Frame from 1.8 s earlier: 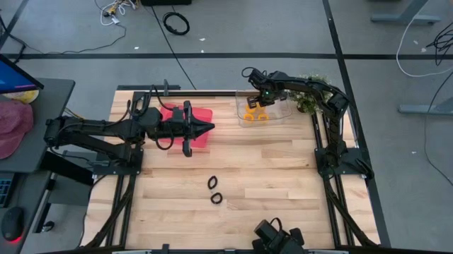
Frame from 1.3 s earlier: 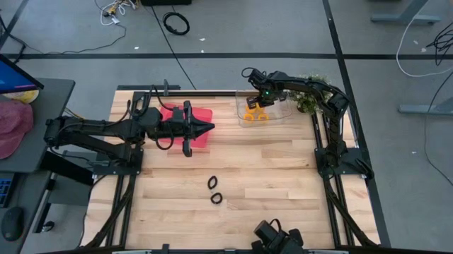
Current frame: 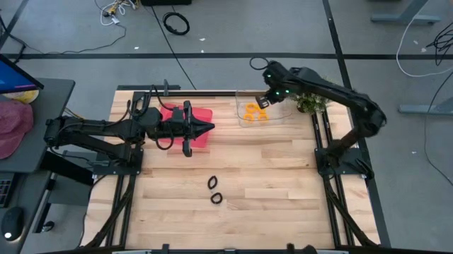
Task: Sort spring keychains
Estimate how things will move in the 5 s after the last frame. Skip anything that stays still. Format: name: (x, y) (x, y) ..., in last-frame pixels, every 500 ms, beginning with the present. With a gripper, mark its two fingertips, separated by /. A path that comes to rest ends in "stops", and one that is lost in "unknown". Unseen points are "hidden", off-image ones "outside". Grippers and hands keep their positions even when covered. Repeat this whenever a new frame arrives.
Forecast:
robot's left gripper: (215, 126)/(215, 126) (215, 126)/(215, 126) (214, 125)/(214, 125) (214, 124)/(214, 124) (214, 128)/(214, 129) (214, 129)/(214, 129) (201, 147)/(201, 147) (204, 169)/(204, 170) (204, 173)/(204, 177) (210, 172)/(210, 180) (209, 169)/(209, 180)
robot's right gripper: (268, 100)/(269, 99) (272, 103)/(272, 103) (270, 129)/(270, 129) (256, 139)/(256, 139) (231, 137)/(231, 137) (229, 133)/(229, 133) (235, 144)/(235, 144) (238, 146)/(238, 146) (241, 147)/(241, 147) (250, 154)/(250, 154) (246, 152)/(246, 152)

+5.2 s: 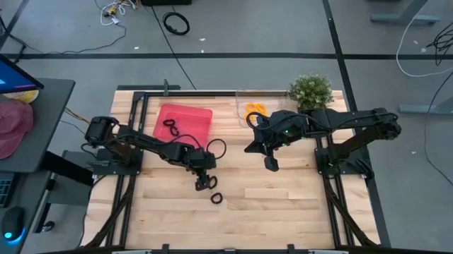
black spring keychain ring: (212, 182) (212, 182) (212, 182) (212, 182) (212, 181) (212, 174) (205, 140) (189, 104) (174, 83) (170, 76) (168, 74)
robot's left gripper: (209, 170)/(210, 180) (211, 172)/(213, 182) (211, 173)/(212, 181) (212, 178)/(212, 179) (218, 170)/(218, 171) (220, 149)/(220, 150) (209, 132)/(209, 133) (188, 101)/(188, 101) (167, 79)/(167, 79) (166, 74)/(166, 74) (165, 72)/(165, 72)
robot's right gripper: (245, 152)/(245, 152) (245, 151)/(245, 151) (244, 149)/(244, 149) (244, 149)/(244, 149) (245, 149)/(245, 149) (248, 148)/(248, 148) (260, 136)/(260, 136) (260, 132)/(260, 132) (260, 128)/(260, 128) (260, 111)/(260, 111) (260, 110)/(260, 110)

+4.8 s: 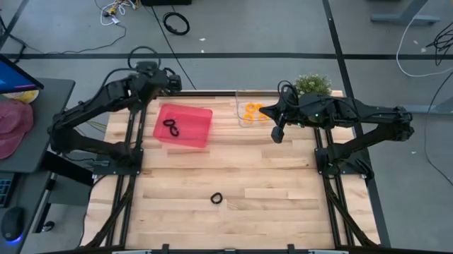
black spring keychain ring: (168, 74) hidden (171, 97) (181, 105) (188, 113) (188, 121) (188, 130) stops
robot's left gripper: (165, 72)/(165, 72) (170, 76)/(170, 76) (167, 94)/(167, 94) (179, 103)/(179, 103) (186, 108)/(186, 108) (187, 125)/(187, 125) (185, 132)/(185, 132) (183, 130)/(189, 132) (183, 117)/(190, 118) (175, 97)/(180, 99) (193, 104)/(193, 104)

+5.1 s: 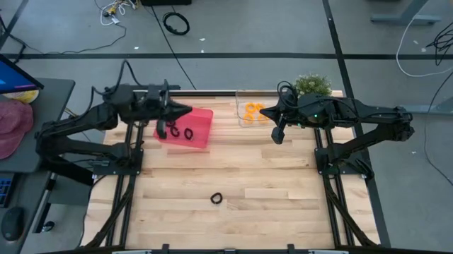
robot's left gripper: (193, 109)/(193, 109) (188, 123)/(187, 123) (194, 138)/(194, 138) (213, 153)/(213, 153) (217, 174)/(217, 174) (213, 180)/(213, 181) (216, 175)/(215, 185) (216, 181)/(216, 191) (217, 187)/(217, 196) stops

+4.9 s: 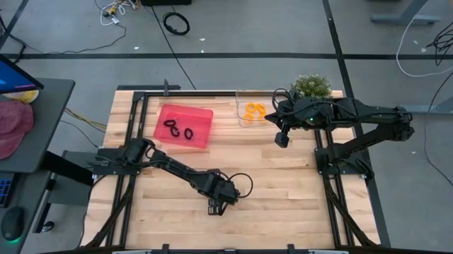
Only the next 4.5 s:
black spring keychain ring: hidden hidden hidden (211, 169) (203, 146) (192, 114) (181, 92) hidden hidden hidden
robot's left gripper: (217, 189)/(217, 199) (217, 195)/(217, 196) (209, 188)/(209, 188) (210, 169)/(210, 170) (210, 156)/(210, 156) (198, 112)/(198, 113) (174, 91)/(174, 91) (164, 86)/(164, 86) (173, 99)/(173, 99) (179, 119)/(179, 119)
robot's right gripper: (265, 118)/(266, 117) (265, 118)/(266, 117) (265, 118)/(266, 117) (265, 118)/(265, 117) (262, 115)/(262, 115) (263, 109)/(263, 108) (262, 105)/(262, 105) stops

